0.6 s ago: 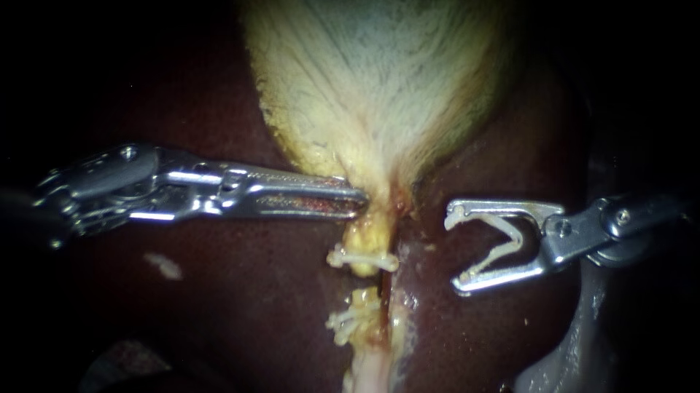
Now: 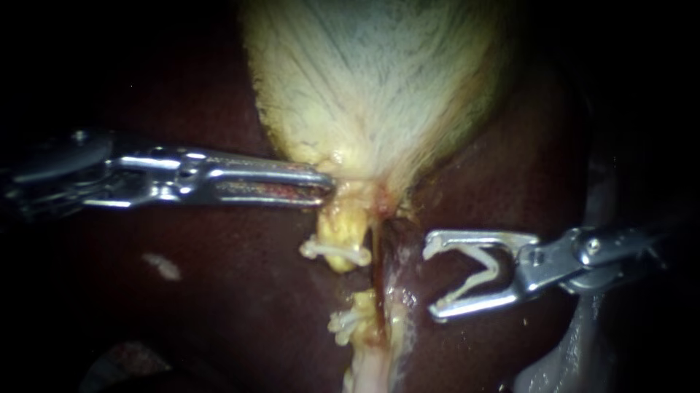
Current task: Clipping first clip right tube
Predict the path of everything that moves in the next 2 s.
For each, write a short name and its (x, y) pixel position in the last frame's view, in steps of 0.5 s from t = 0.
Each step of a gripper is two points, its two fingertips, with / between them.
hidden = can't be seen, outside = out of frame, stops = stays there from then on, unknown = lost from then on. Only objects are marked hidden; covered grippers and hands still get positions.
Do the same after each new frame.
white surgical clip: (466, 269) (412, 297) (393, 303) (382, 322) (378, 325)
left gripper: (334, 180)/(329, 198) (311, 168)/(305, 187) (311, 172)/(304, 194) stops
right gripper: (427, 236)/(432, 314) (378, 268)/(380, 338) (358, 275)/(360, 341) (344, 301)/(349, 353) (342, 313)/(347, 346)

